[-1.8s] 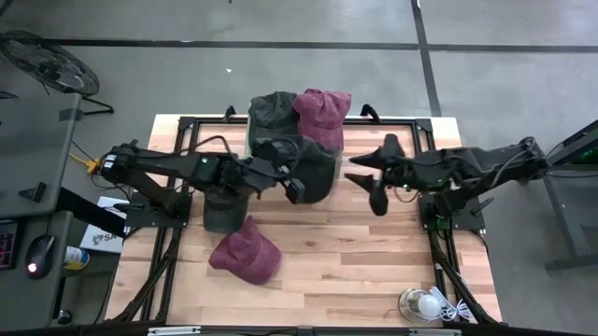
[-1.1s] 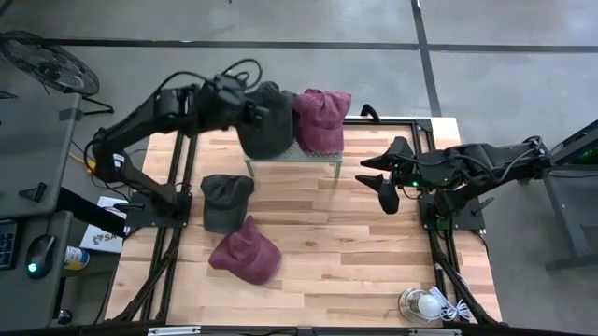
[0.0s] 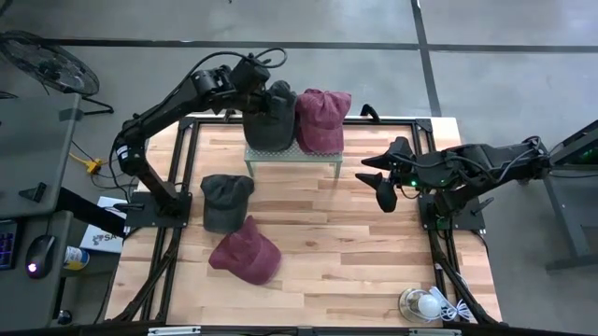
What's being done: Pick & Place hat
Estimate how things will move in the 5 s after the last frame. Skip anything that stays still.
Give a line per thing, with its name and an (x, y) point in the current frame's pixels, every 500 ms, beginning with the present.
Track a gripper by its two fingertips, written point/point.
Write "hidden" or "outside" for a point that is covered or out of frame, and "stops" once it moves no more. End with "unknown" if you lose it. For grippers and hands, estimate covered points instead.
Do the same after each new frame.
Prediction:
robot's left gripper: (271, 102)/(271, 102) (273, 105)/(273, 105) (271, 104)/(273, 105) (266, 98)/(276, 103) (263, 89)/(273, 95) (240, 116)/(250, 123) (239, 166)/(248, 175) (236, 224)/(245, 232) (240, 236)/(238, 247) stops
robot's right gripper: (356, 175)/(361, 163) (356, 173)/(362, 161) (356, 171)/(362, 159) (350, 174)/(357, 163) (349, 175)/(356, 164) (350, 178)/(356, 167) (350, 182)/(355, 170) (351, 186)/(355, 174) (351, 190)/(355, 177) stops

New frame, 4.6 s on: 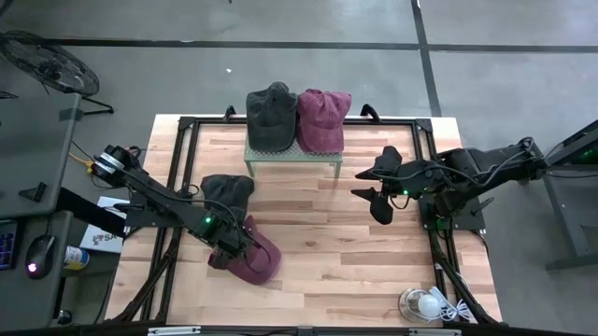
maroon baseball cap: (247, 253) (247, 253) (248, 253) (255, 256) (277, 248) (300, 243) (303, 250) (298, 257) (296, 260) stops
robot's left gripper: (239, 236)/(235, 247) (240, 237)/(235, 247) (238, 240)/(238, 241) (244, 243)/(244, 243) (265, 237)/(265, 237) (292, 231)/(292, 231) (297, 236)/(297, 236) (295, 243)/(295, 243) (291, 247)/(291, 247) stops
robot's right gripper: (352, 192)/(355, 178) (351, 190)/(355, 177) (351, 190)/(356, 176) (351, 190)/(355, 177) (351, 198)/(353, 184) (334, 209)/(332, 193) (330, 220)/(324, 203) (319, 226)/(311, 211) (309, 221)/(301, 206) (303, 240)/(293, 227) (300, 242)/(290, 229)

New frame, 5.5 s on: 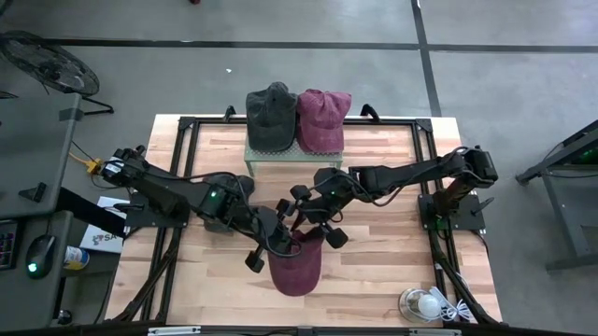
maroon baseball cap: (296, 262) (296, 261) (296, 259) (307, 239) (318, 219) (329, 194) (329, 161) (326, 139) (324, 126) (321, 119) (319, 113)
robot's left gripper: (295, 247)/(295, 247) (295, 247)/(295, 247) (297, 242)/(295, 247) (296, 220)/(292, 235) (284, 179)/(287, 195) (281, 165)/(285, 179) (281, 152)/(286, 165) stops
robot's right gripper: (298, 240)/(291, 232) (295, 238)/(294, 236) (295, 236)/(294, 234) (301, 227)/(300, 226) (318, 209)/(317, 207) (333, 176)/(333, 174) (336, 137)/(336, 136) (329, 112)/(328, 111) (333, 94)/(333, 92) (328, 90)/(327, 89) (323, 89)/(322, 87)

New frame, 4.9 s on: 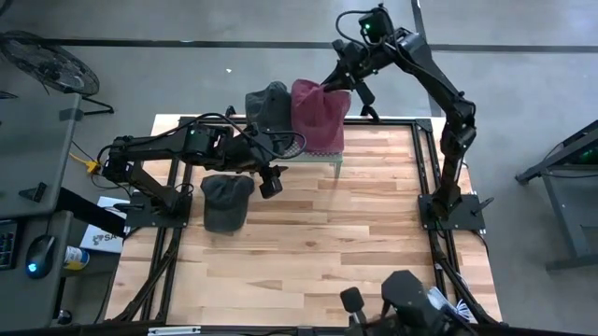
robot's right gripper: (323, 89)/(322, 87) (324, 87)/(323, 86) (325, 89)/(323, 84) (330, 83)/(329, 77) (329, 86)/(329, 81) (329, 89)/(329, 83) (329, 94)/(330, 81) (332, 90)/(334, 76) (338, 85)/(340, 72) (338, 89)/(339, 82) (326, 90)/(326, 89)

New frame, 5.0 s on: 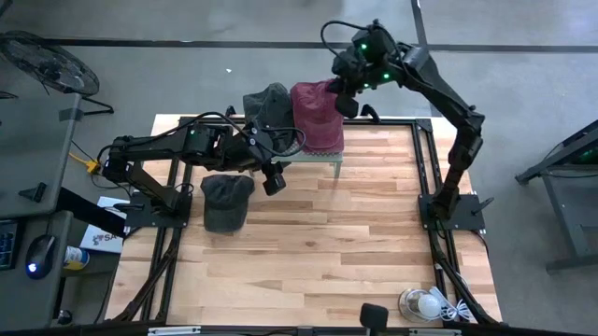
robot's left gripper: (285, 149)/(290, 162) (285, 149)/(290, 162) (282, 145)/(288, 158) (266, 148)/(272, 160) (242, 174)/(251, 183) (215, 187)/(226, 191) (209, 183)/(225, 191) (211, 176)/(224, 185) (209, 178)/(221, 188) (206, 181)/(216, 191) (205, 189)/(208, 191)
robot's right gripper: (326, 90)/(326, 89) (325, 92)/(326, 92) (333, 81)/(333, 81) (361, 94)/(361, 94) (386, 110)/(386, 110) (390, 118)/(390, 118) (389, 120)/(389, 120) (382, 122)/(382, 122) stops

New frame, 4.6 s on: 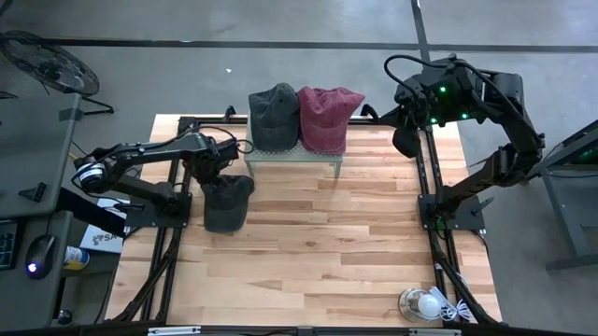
dark gray baseball cap: (226, 203) (225, 207) (224, 212) (227, 219) (236, 212) (263, 180) (274, 162) (277, 166) stops
robot's left gripper: (205, 182)/(214, 191) (205, 191)/(206, 192) (204, 202)/(204, 203) (211, 213)/(211, 214) (228, 207)/(228, 207) (256, 177)/(256, 177) (257, 156)/(257, 156) (265, 161)/(265, 161) stops
robot's right gripper: (379, 122)/(379, 122) (378, 122)/(378, 122) (377, 120)/(377, 120) (377, 121)/(377, 121) (376, 123)/(376, 123) (376, 123)/(376, 123) (358, 122)/(358, 122) (327, 137)/(326, 126) (313, 152)/(310, 130) (309, 154)/(307, 133) (309, 149)/(307, 137)

